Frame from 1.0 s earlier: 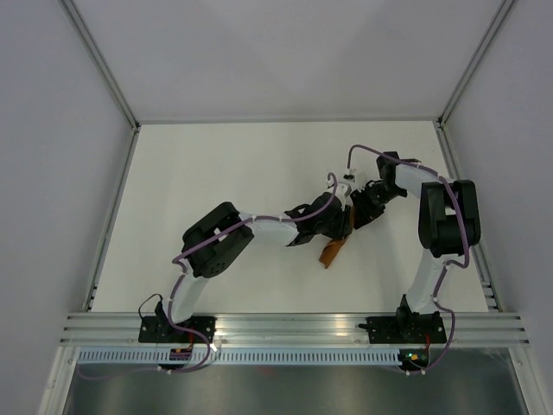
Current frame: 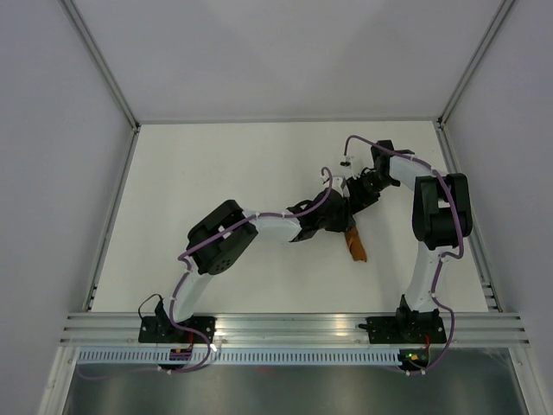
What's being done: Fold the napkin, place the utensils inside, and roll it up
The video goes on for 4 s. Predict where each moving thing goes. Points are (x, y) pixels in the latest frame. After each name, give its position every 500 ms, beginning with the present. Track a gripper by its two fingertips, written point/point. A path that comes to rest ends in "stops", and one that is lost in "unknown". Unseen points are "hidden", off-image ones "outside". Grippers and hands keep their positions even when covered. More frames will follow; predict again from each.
robot's left gripper: (344, 223)/(354, 224) (341, 226)/(353, 227) (340, 227)/(352, 229) (338, 227)/(352, 231) (336, 226)/(356, 234) (331, 227)/(353, 236) (320, 215)/(344, 223) (272, 190)/(298, 194) (232, 194)/(260, 198)
robot's right gripper: (351, 213)/(353, 211) (352, 212)/(354, 211) (351, 211)/(353, 210) (347, 220)/(349, 219) (345, 223)/(346, 222) (345, 225)/(345, 224) (345, 218)/(347, 216) (369, 171)/(389, 162) (390, 167)/(419, 160)

